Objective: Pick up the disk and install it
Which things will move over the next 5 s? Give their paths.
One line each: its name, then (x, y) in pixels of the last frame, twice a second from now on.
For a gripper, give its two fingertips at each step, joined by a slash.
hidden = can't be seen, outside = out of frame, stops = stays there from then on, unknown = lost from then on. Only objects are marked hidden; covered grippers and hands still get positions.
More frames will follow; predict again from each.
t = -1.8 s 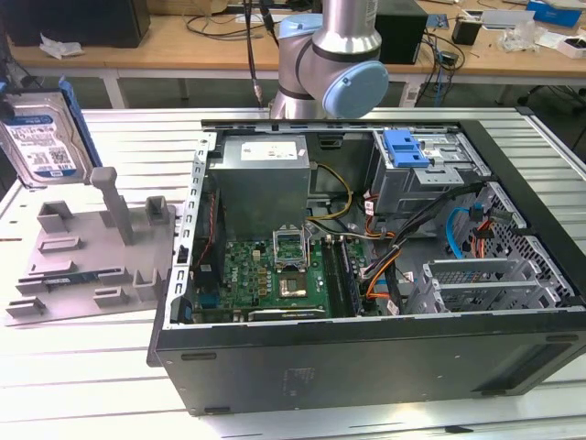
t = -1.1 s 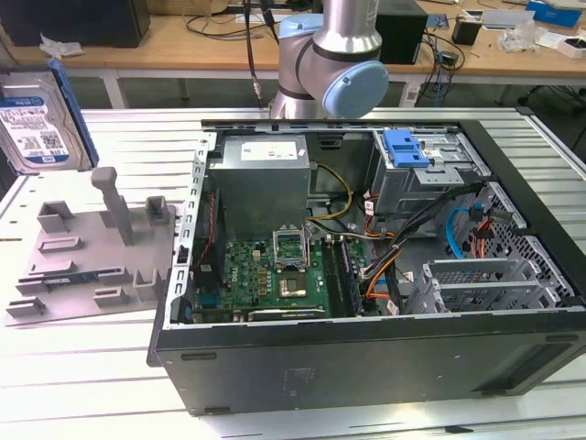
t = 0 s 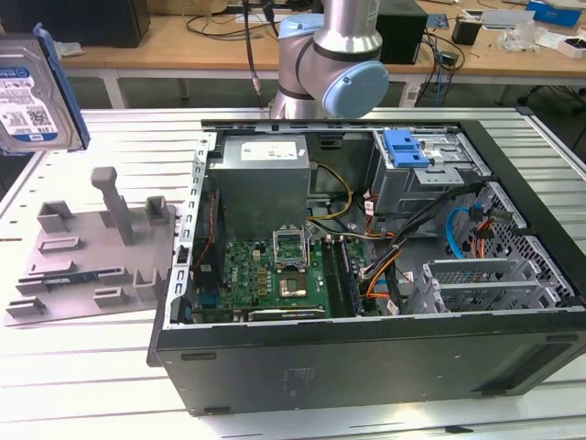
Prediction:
hard drive in blue caddy: (25, 92) (20, 79) (17, 71) (19, 70) (21, 69) (23, 69) (28, 68) (42, 71) (58, 75) (72, 79) (86, 82)
gripper: outside outside outside outside outside outside outside outside (12, 42)/(3, 53) (26, 45)/(18, 56) (40, 47)/(32, 59)

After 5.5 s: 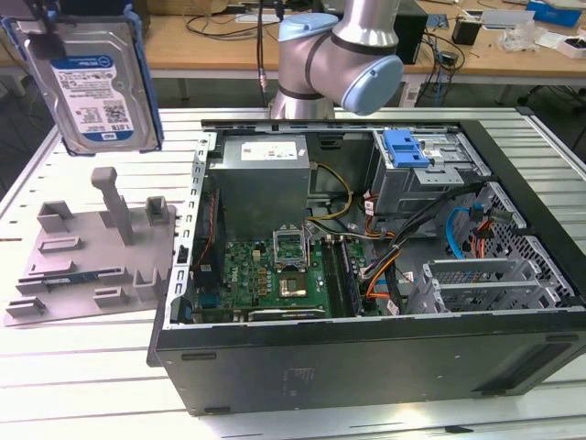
hard drive in blue caddy: (100, 86) (116, 91) (133, 96) (152, 102) (172, 107) (195, 114) (224, 121) (254, 129) (284, 136) (313, 144) (336, 149)
gripper: (55, 51)/(48, 62) (71, 54)/(64, 66) (91, 58)/(85, 71) (112, 64)/(107, 77) (132, 69)/(129, 83) (152, 74)/(150, 89) (174, 79)/(173, 94) (206, 86)/(207, 102) (240, 93)/(243, 110) (279, 101)/(284, 119) (318, 110)/(326, 128)

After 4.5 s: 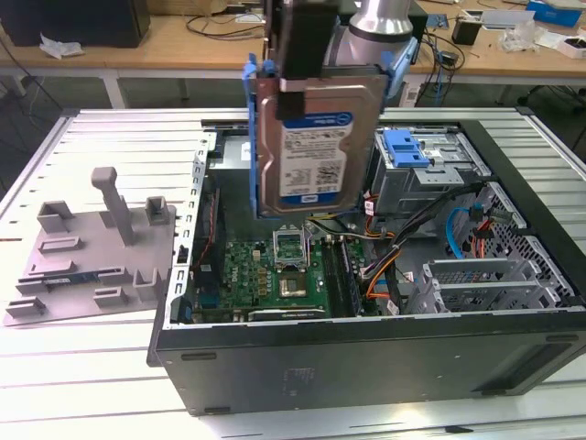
hard drive in blue caddy: (313, 144) (336, 149) (359, 153) (383, 158) (401, 161) stops
gripper: (279, 101)/(284, 119) (318, 110)/(326, 128) (355, 117)/(365, 136) (369, 120)/(381, 140) stops

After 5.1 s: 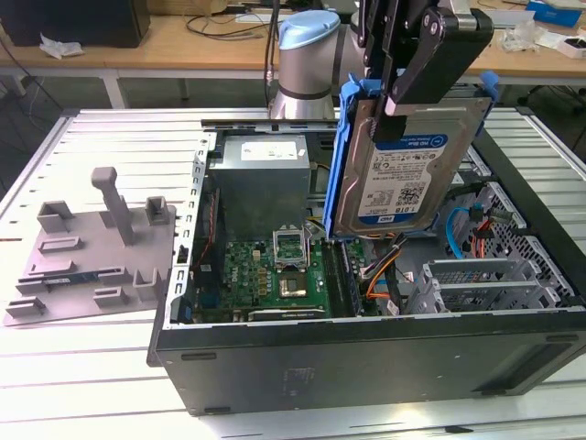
hard drive in blue caddy: (402, 162) (403, 163) (404, 165) (406, 167) (409, 168) (413, 169) (416, 169) (418, 169) (420, 169) (422, 170) (426, 170)
gripper: (371, 120)/(381, 140) (371, 121)/(381, 142) (372, 122)/(382, 144) (374, 125)/(384, 146) (377, 126)/(386, 148) (383, 126)/(392, 149) (389, 126)/(398, 149) (390, 126)/(399, 149) (390, 126)/(399, 149) (390, 126)/(399, 149) (395, 127)/(404, 149)

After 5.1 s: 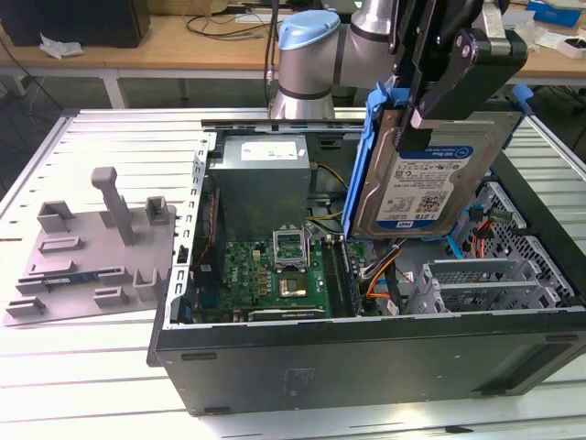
hard drive in blue caddy: (427, 170) (442, 173) (458, 176) (478, 179) (499, 182) (523, 186) (543, 190) stops
gripper: (396, 127)/(405, 149) (409, 129)/(419, 152) (427, 132)/(438, 155) (448, 134)/(461, 158) (471, 137)/(485, 161) (499, 142)/(515, 166) (525, 144)/(543, 168) (530, 144)/(549, 169) stops

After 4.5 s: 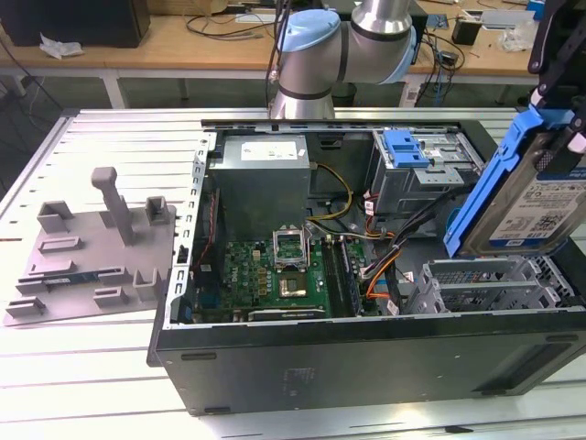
hard drive in blue caddy: (548, 190) (547, 191) (546, 192) (545, 194) (543, 195) (542, 196) (541, 198) (540, 199) (539, 201) stops
gripper: (531, 145)/(549, 169) (529, 146)/(548, 170) (528, 147)/(546, 171) (526, 148)/(544, 172) (524, 149)/(542, 173) (523, 151)/(540, 175) (521, 154)/(538, 178) (519, 155)/(537, 179) (518, 157)/(535, 181) (517, 160)/(534, 183) (516, 161)/(532, 185)

